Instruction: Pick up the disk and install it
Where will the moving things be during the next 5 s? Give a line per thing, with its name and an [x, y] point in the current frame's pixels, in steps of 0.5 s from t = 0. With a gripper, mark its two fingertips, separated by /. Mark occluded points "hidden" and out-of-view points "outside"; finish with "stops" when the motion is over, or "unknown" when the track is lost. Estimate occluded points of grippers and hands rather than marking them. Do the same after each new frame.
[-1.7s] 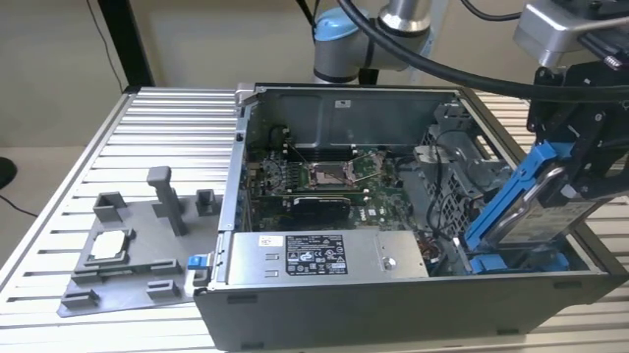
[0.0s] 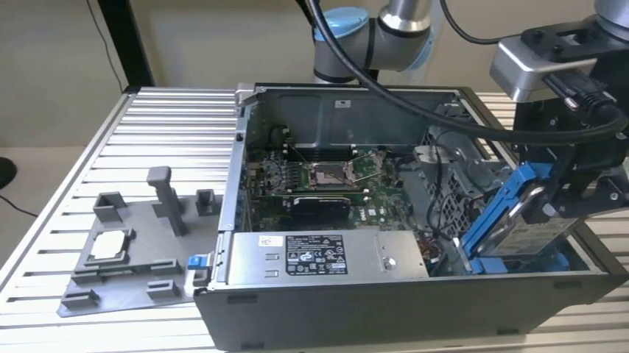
hard disk in blue caddy: [531, 217] [526, 223] [520, 230] [515, 236] [510, 243] [503, 250] [497, 257] [492, 263] stops
gripper: [528, 205]/[528, 205] [513, 168]/[561, 235] stops

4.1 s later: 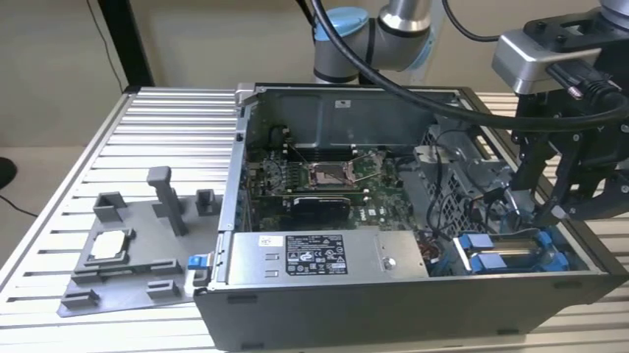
gripper: [515, 165]/[564, 231] [515, 165]/[563, 231] [515, 165]/[563, 232] [515, 165]/[563, 232] [513, 164]/[561, 229] [504, 156]/[549, 215] [497, 149]/[539, 204] [496, 145]/[536, 199] [498, 144]/[539, 197] [493, 146]/[532, 199] [486, 149]/[524, 202]

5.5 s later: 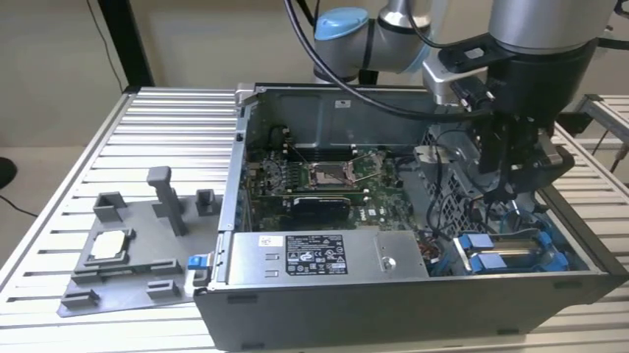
gripper: [482, 152]/[518, 204] [480, 155]/[515, 207] [479, 158]/[514, 209] [478, 159]/[514, 210] [476, 159]/[514, 210] [477, 160]/[514, 210] [477, 161]/[515, 211] [493, 191]/[493, 191] stops

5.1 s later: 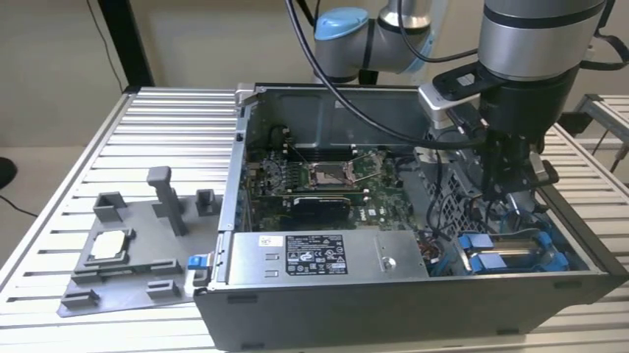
gripper: [493, 191]/[493, 191] [494, 195]/[494, 195] [496, 198]/[496, 198] [501, 199]/[501, 199] [503, 202]/[503, 202] [506, 207]/[506, 207] [509, 212]/[509, 212] [501, 216]/[501, 216] stops

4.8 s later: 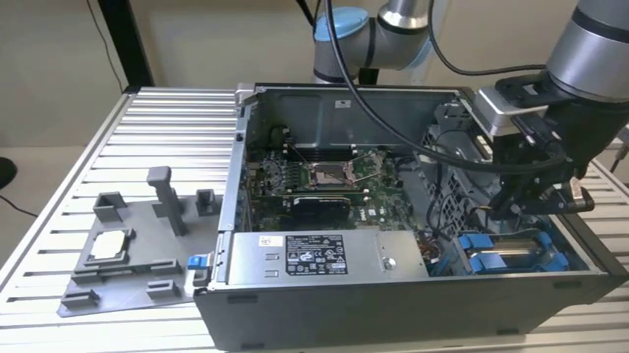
drive cable with black connector: [486, 214] [487, 215] [487, 215] [487, 216] [488, 217] [491, 217] [493, 217] [496, 217] [499, 218] stops
gripper: [504, 211]/[504, 211] [503, 213]/[503, 213] [502, 215]/[502, 215] [502, 216]/[502, 216] [504, 217]/[504, 217] [512, 217]/[512, 217] [516, 218]/[516, 218] [517, 219]/[517, 219] [521, 221]/[521, 221] [524, 224]/[524, 224] [525, 225]/[525, 225]

